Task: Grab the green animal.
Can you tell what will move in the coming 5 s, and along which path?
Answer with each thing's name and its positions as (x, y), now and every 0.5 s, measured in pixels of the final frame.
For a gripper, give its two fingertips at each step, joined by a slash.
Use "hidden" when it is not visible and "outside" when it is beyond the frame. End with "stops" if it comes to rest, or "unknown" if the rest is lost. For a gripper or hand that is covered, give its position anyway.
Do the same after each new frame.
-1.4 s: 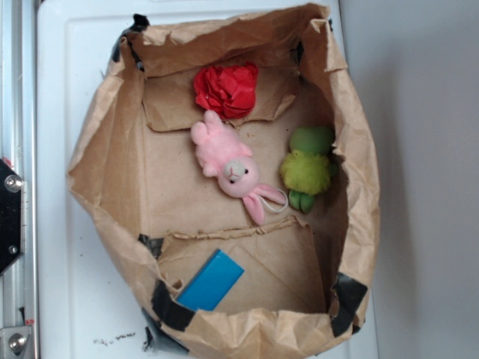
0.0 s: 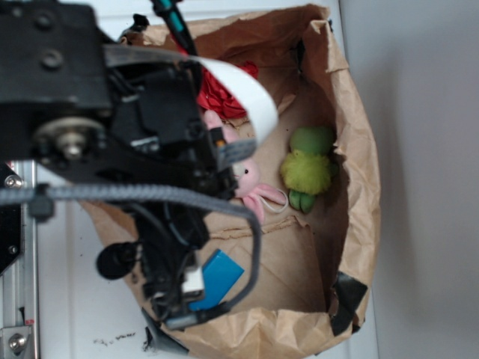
black robot gripper: (195, 277)/(180, 127) (243, 257)/(227, 117) (281, 235)/(237, 114) (283, 235)/(237, 117) (284, 235)/(238, 120) (298, 217)/(249, 117) (301, 211)/(251, 117) (293, 207)/(250, 120) (299, 212)/(254, 123) (314, 208)/(271, 126) (328, 204)/(287, 129)

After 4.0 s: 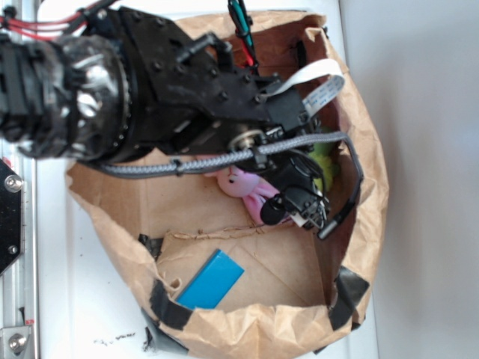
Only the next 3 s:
green plush animal: (308, 168) (308, 168) (308, 168) (306, 167) hidden (298, 184) (263, 174)
black robot gripper: (299, 212)/(254, 123) (314, 208)/(271, 126) (328, 204)/(287, 129) (315, 204)/(283, 140) (299, 209)/(283, 169) (298, 204)/(280, 160) (263, 194)/(245, 138)

